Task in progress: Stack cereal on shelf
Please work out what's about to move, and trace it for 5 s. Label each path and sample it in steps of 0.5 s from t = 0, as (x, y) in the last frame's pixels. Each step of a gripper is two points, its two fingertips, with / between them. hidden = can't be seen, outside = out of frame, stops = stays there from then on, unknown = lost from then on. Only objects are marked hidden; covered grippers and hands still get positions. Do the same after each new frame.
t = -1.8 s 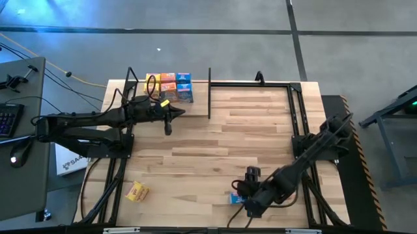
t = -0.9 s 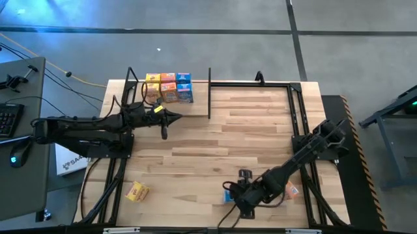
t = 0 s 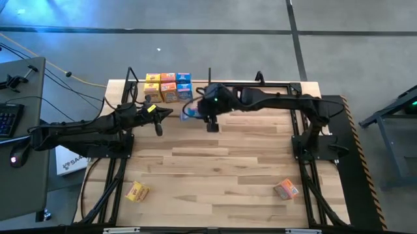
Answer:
blue cereal box: (190, 114) (182, 108) (185, 106) (186, 104) (186, 102) (186, 102) (185, 102) (184, 103) (183, 103) hidden hidden
robot's right gripper: (197, 118)/(196, 111) (187, 108)/(186, 101) (189, 107)/(189, 101) (189, 107)/(189, 99) (186, 104)/(186, 95) (199, 102)/(200, 97) (195, 102)/(195, 102) (192, 102)/(192, 102) (193, 100)/(193, 100) (198, 104)/(198, 104) (183, 111)/(183, 111)

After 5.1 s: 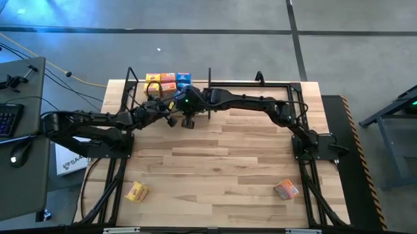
robot's right gripper: (181, 110)/(181, 110) (185, 103)/(185, 103) (186, 102)/(186, 102) (188, 99)/(188, 99) (187, 103)/(187, 103) (181, 122)/(181, 122) (202, 137)/(202, 137) (240, 153)/(240, 153) (245, 169)/(249, 165) (264, 182)/(275, 174) (281, 193)/(294, 186)

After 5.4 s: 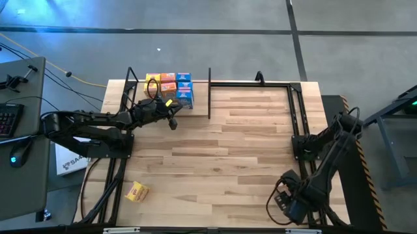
orange cereal box: (286, 190) (286, 190) (286, 190) (281, 187) (250, 170) (219, 153) (201, 142) (194, 136) stops
robot's left gripper: (183, 106)/(183, 106) (183, 106)/(183, 106) (183, 106)/(183, 106) (183, 106)/(183, 106) (183, 106)/(183, 106) (183, 107)/(183, 107) (183, 107)/(183, 107) (184, 109)/(184, 109) (185, 110)/(185, 110) (187, 116)/(187, 116) (190, 129)/(190, 132)
robot's right gripper: (286, 198)/(298, 191) (282, 196)/(293, 189) (284, 195)/(298, 188) (282, 194)/(291, 189) (271, 186)/(277, 182) (232, 160)/(236, 153) (205, 144)/(206, 137) (198, 139)/(200, 132) (195, 139)/(197, 130) (209, 147)/(209, 138) (207, 140)/(207, 139)

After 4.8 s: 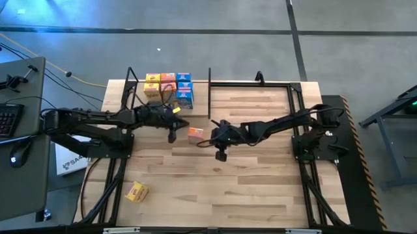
orange cereal box: (195, 135) (194, 135) (192, 135) (190, 135) (188, 134) (181, 122) (175, 111) (169, 101) stops
robot's left gripper: (190, 124)/(190, 124) (191, 129)/(190, 137) (191, 127)/(190, 137) (190, 128)/(190, 138) (188, 130)/(188, 136) (168, 112)/(169, 119) (168, 101)/(169, 107) (168, 96)/(170, 105) (166, 93)/(169, 102) (168, 97)/(170, 105) (166, 107)/(167, 108)
robot's right gripper: (209, 143)/(210, 142) (202, 135)/(202, 135) (198, 134)/(198, 134) (198, 134)/(198, 134) (197, 137)/(197, 136) (197, 137)/(197, 137) (197, 138)/(197, 138) (197, 139)/(197, 139) (197, 139)/(197, 139) (198, 140)/(198, 140) (205, 141)/(205, 141)

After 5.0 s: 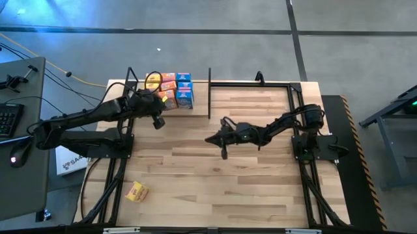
robot's left gripper: (166, 107)/(167, 108) (170, 106)/(170, 107) (163, 106)/(163, 106) (158, 101)/(158, 101) (161, 102)/(161, 102) (159, 102)/(159, 102) (167, 116)/(167, 117) (173, 133)/(173, 133) (172, 162)/(173, 167) (147, 185)/(155, 195) (131, 189)/(141, 199)
robot's right gripper: (205, 141)/(205, 141) (210, 141)/(210, 141) (211, 142)/(211, 142) (211, 142)/(211, 142) (210, 142)/(210, 142) (210, 142)/(210, 142) (210, 141)/(210, 141) (217, 150)/(217, 150) (226, 171)/(226, 171) (234, 187)/(234, 187) (233, 192)/(233, 192)

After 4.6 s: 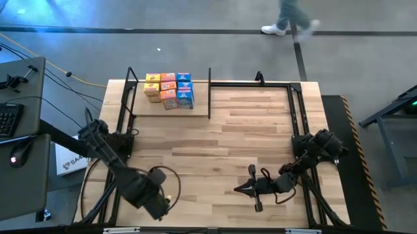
yellow cereal box: hidden (137, 192) (137, 192) (138, 192) (139, 192) (140, 192) (141, 192) (151, 179) hidden hidden hidden
robot's left gripper: (144, 187)/(153, 197) (129, 188)/(139, 197) (128, 186)/(138, 194) (132, 188)/(142, 195) (130, 186)/(141, 195) (131, 188)/(141, 196) (134, 190)/(141, 197) (143, 177)/(147, 184) (155, 140)/(157, 147) (156, 118)/(157, 125) (155, 111)/(156, 118)
robot's right gripper: (234, 190)/(234, 190) (233, 192)/(233, 192) (233, 192)/(233, 192) (232, 190)/(232, 190) (232, 190)/(232, 190) (231, 190)/(231, 190) (231, 190)/(231, 190) (227, 184)/(227, 184) (223, 175)/(223, 175) (226, 163)/(226, 163) (232, 151)/(232, 151)

